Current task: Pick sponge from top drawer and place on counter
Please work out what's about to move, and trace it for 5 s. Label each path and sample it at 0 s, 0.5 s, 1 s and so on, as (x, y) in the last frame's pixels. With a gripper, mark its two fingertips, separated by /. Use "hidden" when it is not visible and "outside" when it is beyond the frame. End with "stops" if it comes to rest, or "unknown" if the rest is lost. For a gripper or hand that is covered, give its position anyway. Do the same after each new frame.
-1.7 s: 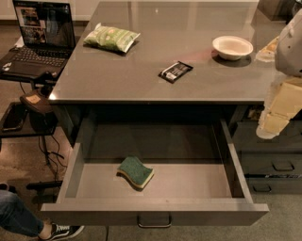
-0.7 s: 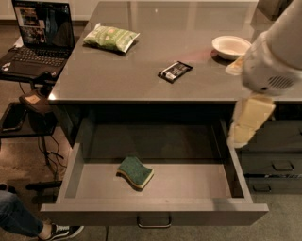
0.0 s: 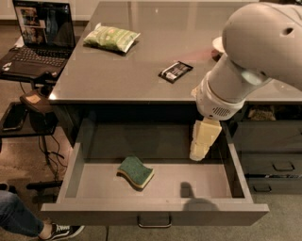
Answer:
robot gripper: (196, 158)/(193, 94) (183, 167)/(179, 107) (171, 176)/(167, 117) (159, 184)/(156, 126) (145, 190)/(143, 134) (143, 191)/(141, 136) (138, 195)/(137, 141) (134, 198)/(134, 144) (134, 193)/(138, 141) (132, 185)/(141, 136) (128, 183)/(143, 136)

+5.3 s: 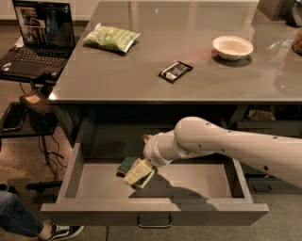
green and yellow sponge: (135, 173) (135, 173) (135, 173) (135, 173) (135, 173) (136, 169) (138, 162) (151, 153) (181, 131) (214, 117) (227, 102)
robot gripper: (126, 182)/(143, 138) (128, 184)/(147, 141) (129, 186)/(148, 144) (129, 189)/(149, 147) (129, 190)/(150, 147) (131, 183)/(148, 148) (132, 177)/(146, 149) (146, 164)/(159, 143) (176, 144)/(190, 124) (210, 128)/(224, 108) (223, 115)/(236, 92)

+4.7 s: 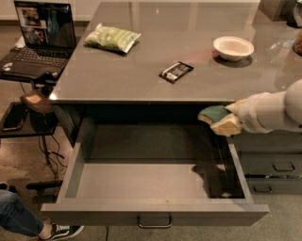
green and yellow sponge: (217, 117) (232, 94) (228, 66) (214, 62) (186, 43) (163, 24) (161, 23) (153, 67) (145, 80) (140, 81) (140, 81)
robot gripper: (213, 129)/(227, 108) (228, 108)/(241, 84) (228, 81)/(238, 54) (214, 78)/(224, 49) (186, 58)/(196, 32) (162, 40)/(172, 14) (161, 39)/(170, 11) (156, 81)/(158, 54) (148, 92)/(149, 67) (144, 94)/(144, 69) (144, 94)/(144, 68)

